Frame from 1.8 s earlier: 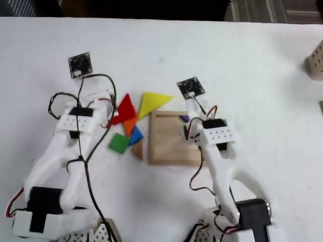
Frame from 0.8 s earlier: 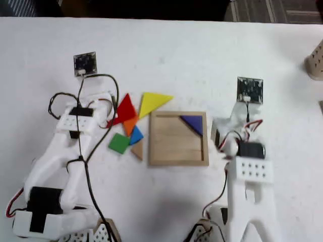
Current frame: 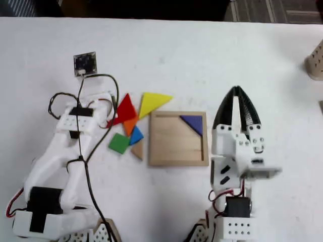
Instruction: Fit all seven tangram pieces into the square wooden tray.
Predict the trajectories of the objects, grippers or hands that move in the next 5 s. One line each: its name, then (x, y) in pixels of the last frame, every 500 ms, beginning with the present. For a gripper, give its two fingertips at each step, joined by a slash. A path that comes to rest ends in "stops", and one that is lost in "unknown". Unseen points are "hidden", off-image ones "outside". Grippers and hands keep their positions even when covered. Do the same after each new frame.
large red triangle: (124, 111) (124, 111) (124, 111) (124, 111) (124, 111) (124, 111) (124, 109) (124, 106) (124, 103) hidden hidden
left gripper: (97, 116)/(103, 115) (98, 117)/(104, 116) (99, 117)/(105, 116) (99, 117)/(105, 116) (98, 121)/(104, 120) (104, 125)/(113, 125) (110, 123)/(122, 125) (115, 120)/(131, 123) (120, 117)/(140, 122) (120, 115)/(138, 123) (121, 114)/(136, 124)
right gripper: (235, 87)/(239, 87) (248, 111)/(254, 111) (237, 115)/(242, 114) (209, 104)/(213, 104) (183, 126)/(186, 125) (184, 136)/(188, 134) (184, 136)/(188, 134) (184, 134)/(188, 133) stops

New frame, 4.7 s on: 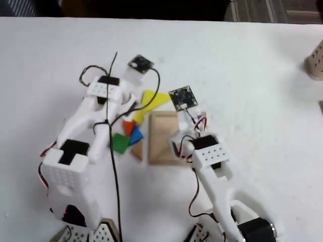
orange parallelogram: (129, 123) (128, 122) (127, 122) (127, 120) (128, 118) (156, 132) (176, 143) (176, 144) (176, 144) hidden hidden
left gripper: (120, 114)/(137, 123) (121, 115)/(136, 124) (122, 115)/(135, 125) (122, 116)/(135, 122) (122, 116)/(137, 118) (149, 129)/(163, 132) (168, 139)/(185, 144) (158, 134)/(177, 139) (150, 126)/(161, 131) (120, 115)/(129, 117) (96, 106)/(103, 106)
right gripper: (185, 132)/(189, 131) (185, 132)/(189, 131) (185, 132)/(189, 131) (189, 131)/(193, 130) (193, 131)/(197, 130) (209, 129)/(213, 128) (220, 128)/(224, 128) (220, 128)/(224, 128) (214, 129)/(218, 129) (188, 135)/(192, 134) (169, 142)/(173, 140)

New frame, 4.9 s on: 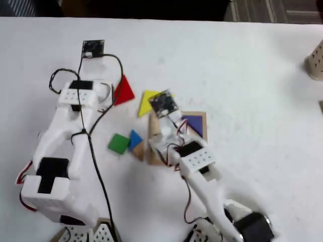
right gripper: (167, 140)/(171, 138) (176, 144)/(180, 142) (179, 141)/(183, 139) (181, 140)/(185, 139) (191, 139)/(195, 138) (196, 138)/(200, 137) (199, 141)/(203, 140) (206, 140)/(210, 140) (199, 145)/(203, 144) (198, 145)/(202, 144) (200, 143)/(204, 142)

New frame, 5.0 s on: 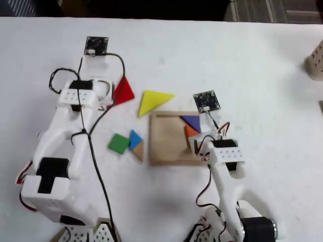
orange parallelogram: (192, 139) (192, 139) (199, 140) (199, 141) hidden hidden (199, 141) hidden hidden hidden hidden
left gripper: (96, 103)/(103, 104) (96, 103)/(103, 104) (96, 103)/(103, 104) (96, 103)/(103, 104) (96, 103)/(103, 104) (101, 107)/(108, 108) (107, 121)/(114, 122) (113, 133)/(120, 135) (119, 139)/(127, 142) (122, 141)/(133, 144) (123, 142)/(139, 145)
right gripper: (200, 143)/(204, 142) (190, 139)/(194, 138) (198, 136)/(202, 135) (200, 134)/(204, 133) (193, 143)/(197, 141) (192, 147)/(196, 145) (198, 144)/(202, 143) (190, 149)/(194, 148) (190, 152)/(195, 150) (194, 151)/(198, 149) (194, 151)/(198, 149)

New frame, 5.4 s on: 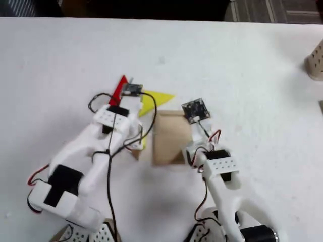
small tan triangle: (136, 150) (131, 149) (131, 149) (130, 151) (129, 154) hidden hidden hidden hidden (128, 156) (128, 156)
left gripper: (125, 143)/(144, 145) (119, 141)/(139, 143) (120, 138)/(139, 140) (122, 133)/(140, 135) (125, 128)/(142, 129) (141, 126)/(158, 128) (166, 134)/(182, 138) (185, 144)/(200, 149) (169, 138)/(188, 139) (147, 125)/(171, 125) (115, 104)/(134, 102)
right gripper: (194, 151)/(198, 149) (194, 151)/(198, 149) (194, 151)/(198, 149) (196, 150)/(200, 148) (199, 148)/(204, 147) (205, 147)/(210, 146) (217, 146)/(221, 145) (229, 146)/(233, 146) (229, 146)/(233, 146) (225, 146)/(229, 145) (211, 141)/(216, 141)

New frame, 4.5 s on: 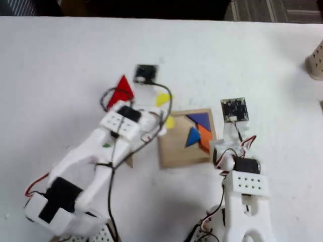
small blue triangle: (193, 137) (193, 137) (188, 135) (188, 134) (188, 132) (185, 131) (180, 133) (175, 135) (174, 135) (173, 135) (178, 142)
left gripper: (147, 125)/(171, 125) (115, 104)/(134, 102) (117, 106)/(134, 103) (117, 106)/(134, 103) (117, 106)/(134, 103) (117, 106)/(134, 103) (116, 105)/(134, 103) stops
right gripper: (225, 146)/(229, 145) (211, 141)/(216, 141) (200, 140)/(204, 139) (195, 139)/(199, 138) (195, 140)/(199, 138) (197, 132)/(201, 130) (194, 131)/(198, 130) (190, 133)/(194, 132) (187, 129)/(191, 128) (181, 130)/(185, 128) (185, 137)/(189, 135)

